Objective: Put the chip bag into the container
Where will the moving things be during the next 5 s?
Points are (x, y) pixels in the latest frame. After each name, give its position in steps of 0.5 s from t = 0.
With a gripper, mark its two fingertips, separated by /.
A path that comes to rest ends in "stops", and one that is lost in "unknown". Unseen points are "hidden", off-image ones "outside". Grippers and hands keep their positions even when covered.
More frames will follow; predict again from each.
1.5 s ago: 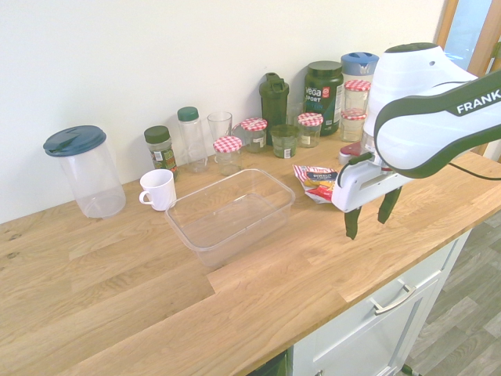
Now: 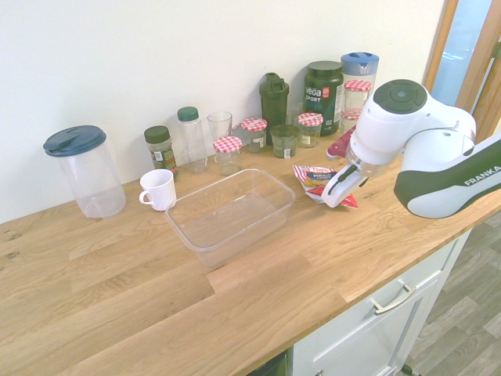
red and white chip bag: (323, 186) (322, 186) (322, 186) (322, 184) (316, 185) (308, 187) (292, 181) (264, 164) (252, 170) (250, 193) (246, 199)
robot gripper: (336, 204)/(362, 186) (338, 208)/(361, 188) (340, 212)/(360, 190) (341, 212)/(356, 193) (343, 201)/(349, 194) (331, 191)/(335, 187) (309, 175)/(313, 172) (276, 150)/(280, 147) (257, 150)/(261, 147) (247, 176)/(262, 165) (240, 188)/(268, 168)

